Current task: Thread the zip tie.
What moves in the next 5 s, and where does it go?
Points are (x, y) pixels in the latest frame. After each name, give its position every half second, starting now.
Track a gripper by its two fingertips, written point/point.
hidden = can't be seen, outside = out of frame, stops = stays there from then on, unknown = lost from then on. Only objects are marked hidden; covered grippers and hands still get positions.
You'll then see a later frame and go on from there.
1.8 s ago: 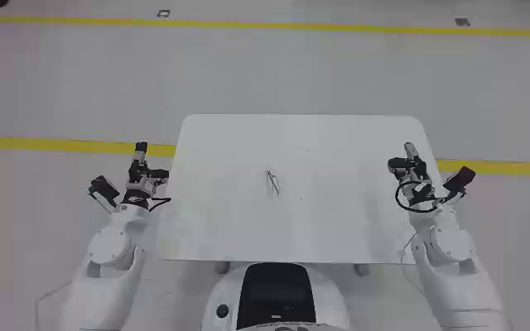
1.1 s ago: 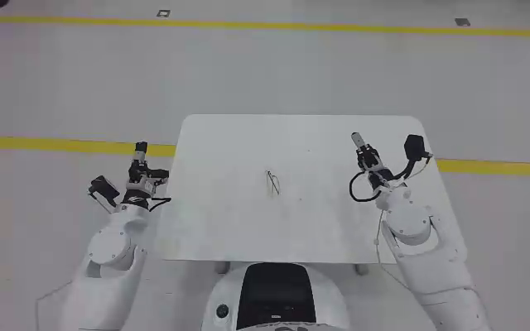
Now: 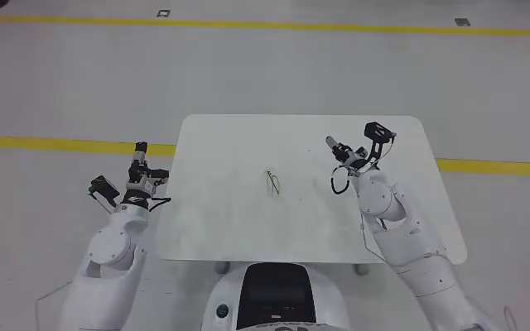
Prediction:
robot's right gripper: (325, 137)/(357, 153) (301, 137)/(341, 141) (287, 144)/(328, 142) (280, 149)/(321, 138) (269, 161)/(309, 142) (259, 172)/(296, 151) (255, 182)/(291, 165) (249, 182)/(287, 169) (247, 182)/(287, 171) (245, 186)/(284, 173) (245, 188)/(283, 176)

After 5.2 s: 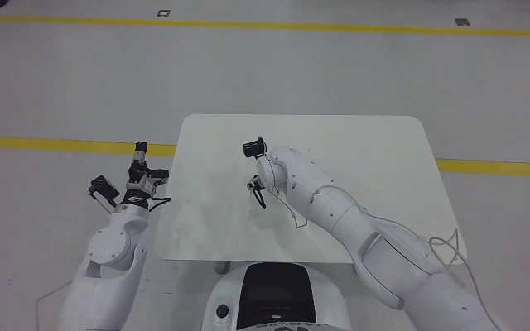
robot's right gripper: (245, 188)/(284, 176) (246, 186)/(283, 174) (263, 184)/(273, 181) (269, 184)/(273, 183) (267, 184)/(274, 182) (267, 183)/(274, 181) (269, 184)/(274, 182) (267, 185)/(272, 184) (268, 188)/(274, 186) (270, 185)/(271, 185) (265, 180)/(266, 180)

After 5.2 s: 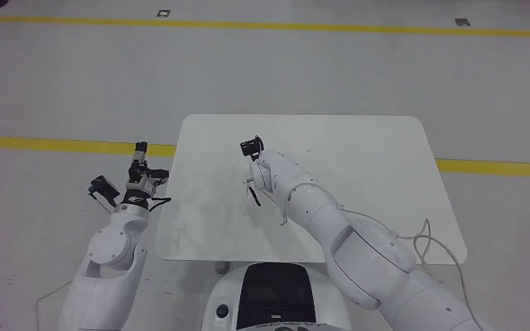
black zip tie: hidden hidden hidden (240, 168) (243, 166) (247, 162) (249, 157) (246, 146) stops
robot's left gripper: (160, 172)/(140, 143) (160, 172)/(140, 143) (160, 172)/(140, 143) (160, 172)/(140, 143) (160, 172)/(140, 143) (160, 172)/(140, 143) (160, 172)/(140, 143) (160, 172)/(140, 143) (155, 163)/(155, 142) (145, 156)/(163, 149) (154, 152)/(202, 174)
robot's right gripper: (263, 177)/(263, 177) (259, 173)/(259, 173) (257, 172)/(258, 172) (245, 168)/(246, 168) (241, 170)/(242, 170) (249, 159)/(249, 159) (249, 155)/(249, 155) (245, 146)/(245, 146) (246, 146)/(247, 146) (248, 145)/(249, 146) (244, 145)/(244, 145)

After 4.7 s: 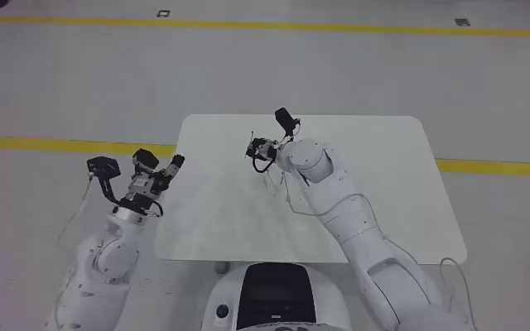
black zip tie: (249, 145) (243, 144) (242, 139) (236, 139) (230, 140) (225, 142) (222, 145) (220, 147) (217, 149) stops
robot's left gripper: (146, 152)/(182, 158) (155, 152)/(203, 175) (159, 141)/(203, 176) (168, 145)/(205, 181) (183, 144)/(212, 181) (187, 137)/(212, 175) (191, 135)/(213, 173) (201, 140)/(214, 166) (207, 150)/(211, 158) (207, 150)/(210, 157) (209, 154)/(209, 154)
robot's right gripper: (248, 145)/(248, 145) (243, 143)/(243, 144) (240, 138)/(240, 139) (234, 139)/(234, 140) (226, 140)/(226, 141) (224, 142)/(224, 142) (221, 143)/(221, 144) (220, 146)/(220, 146) (216, 147)/(217, 147) stops

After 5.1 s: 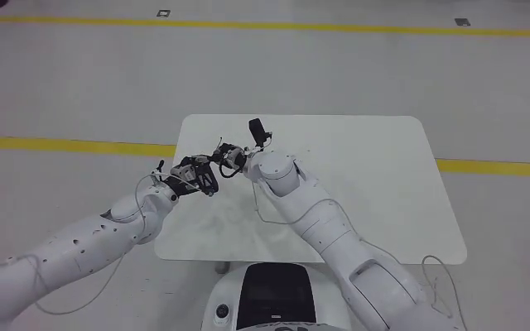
black zip tie: (214, 151) (208, 153) (200, 151) (194, 145) (191, 144) (186, 141) (185, 140) (196, 141) (203, 149) (204, 140) (215, 127)
robot's left gripper: (209, 154)/(209, 155) (200, 154)/(200, 154) (196, 152)/(196, 152) (189, 144)/(189, 144) (188, 144)/(188, 144) (181, 141)/(181, 141) (182, 142)/(182, 142) (189, 139)/(189, 139) (198, 150)/(199, 151) (201, 150)/(202, 151) (210, 129)/(211, 129)
robot's right gripper: (214, 150)/(215, 150) (217, 133)/(233, 161) (219, 132)/(237, 165) (225, 130)/(241, 161) (225, 143)/(242, 170) (247, 150)/(260, 167) stops

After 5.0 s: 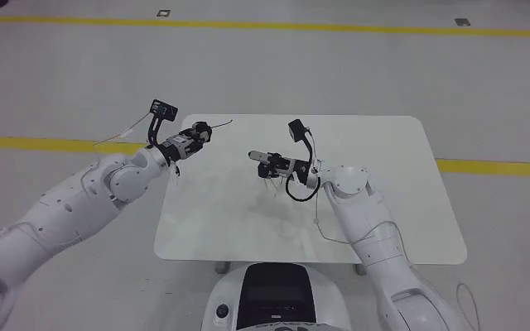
black zip tie: (215, 127) (232, 132) (236, 141) (234, 150) (232, 151) (229, 158) (226, 166) stops
robot's left gripper: (210, 129)/(211, 129) (233, 132)/(234, 132) (229, 143)/(229, 143) (224, 151)/(224, 151) (222, 153)/(222, 153) (213, 169)/(213, 169) stops
robot's right gripper: (250, 153)/(260, 167) (250, 153)/(260, 167) (250, 153)/(260, 167) (250, 153)/(260, 167) (250, 153)/(260, 167) (250, 153)/(260, 167) (247, 158)/(251, 178) (248, 155)/(247, 179) (247, 154)/(246, 177) (240, 164)/(241, 174) (239, 170)/(239, 174)

